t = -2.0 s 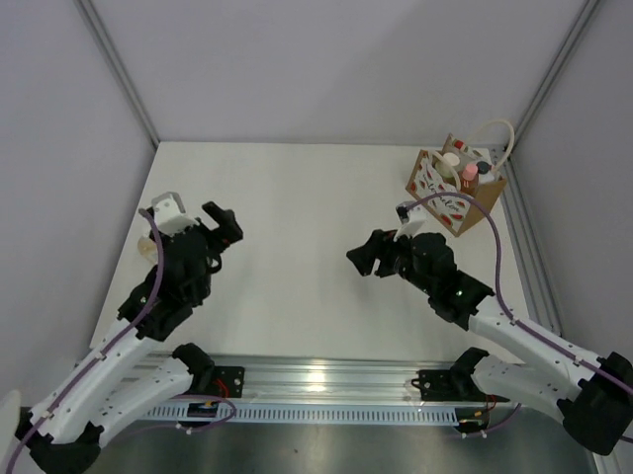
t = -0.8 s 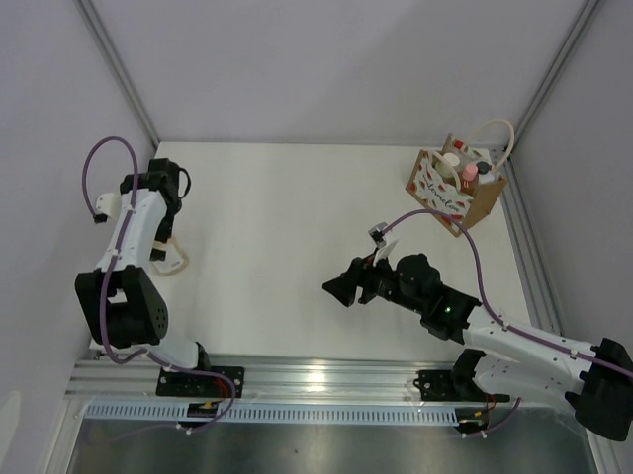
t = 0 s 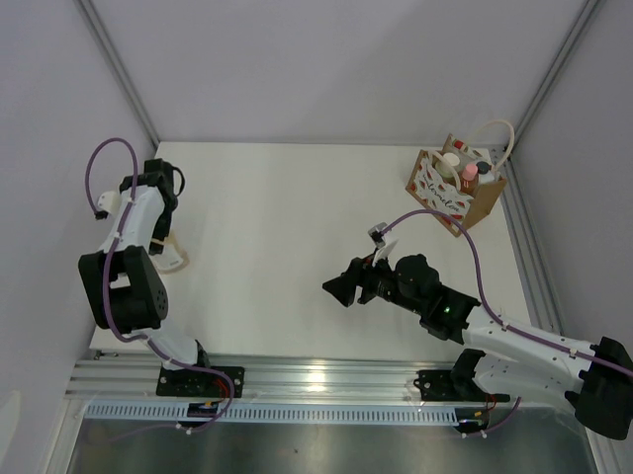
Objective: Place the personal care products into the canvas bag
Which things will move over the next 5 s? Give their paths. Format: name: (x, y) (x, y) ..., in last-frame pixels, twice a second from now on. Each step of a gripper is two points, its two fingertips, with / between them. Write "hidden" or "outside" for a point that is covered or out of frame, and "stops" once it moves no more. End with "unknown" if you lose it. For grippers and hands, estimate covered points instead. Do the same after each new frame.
clear amber bottle with white cap: (162, 251) (168, 243) (221, 236) (277, 241) (324, 246) stops
robot's left gripper: (150, 254)/(156, 230) (159, 244)/(165, 228) (236, 227)/(251, 214) (305, 232)/(323, 223) (311, 238)/(329, 230) (312, 238)/(333, 228) (307, 226)/(341, 213) (237, 212)/(272, 196) (246, 254)/(275, 250) stops
robot's right gripper: (323, 284)/(340, 275) (324, 284)/(341, 275) (328, 280)/(347, 271) (335, 274)/(354, 265) (339, 271)/(359, 262) (341, 268)/(361, 260) (343, 268)/(364, 259) (319, 245)/(349, 233) (316, 227)/(346, 218) (311, 233)/(336, 223) (318, 236)/(334, 230)

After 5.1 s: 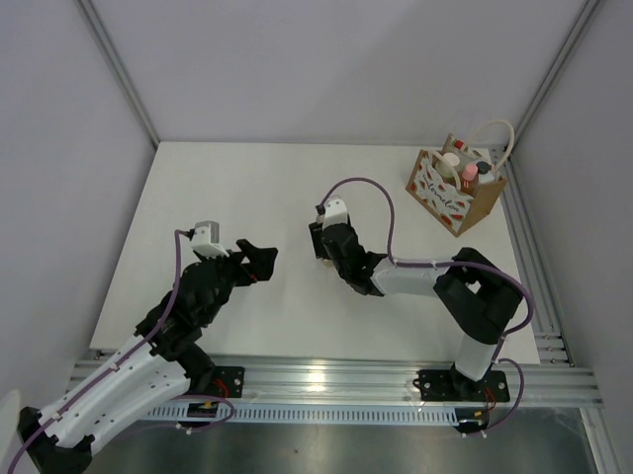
clear amber bottle with white cap: (325, 244) (347, 204) (387, 142) (460, 85) (484, 97) (473, 115) (462, 129) (462, 129) (460, 145) (462, 146) (461, 150)
robot's left gripper: (244, 252)/(275, 248) (246, 252)/(276, 249) (250, 253)/(280, 251) (256, 255)/(285, 254) (262, 256)/(290, 256) (266, 257)/(293, 258) stops
robot's right gripper: (318, 236)/(334, 230) (333, 217)/(349, 211) (362, 143)/(380, 136) (452, 67)/(474, 63) (484, 89)/(503, 88) (464, 109)/(481, 104) (455, 125)/(470, 120) (454, 125)/(469, 120) (455, 143)/(470, 138) stops

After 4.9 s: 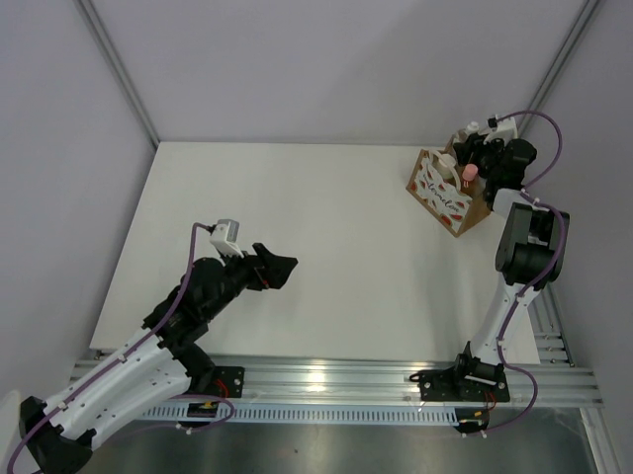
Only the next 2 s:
clear amber bottle with white cap: (462, 147) (458, 162) stops
robot's left gripper: (268, 258)/(295, 259) (267, 257)/(294, 258) (268, 256)/(297, 258) (277, 254)/(305, 264) (284, 257)/(311, 271)
robot's right gripper: (456, 144)/(471, 141) (463, 122)/(483, 118) (396, 98)/(433, 99) (369, 174)/(402, 182) (354, 253)/(385, 254)

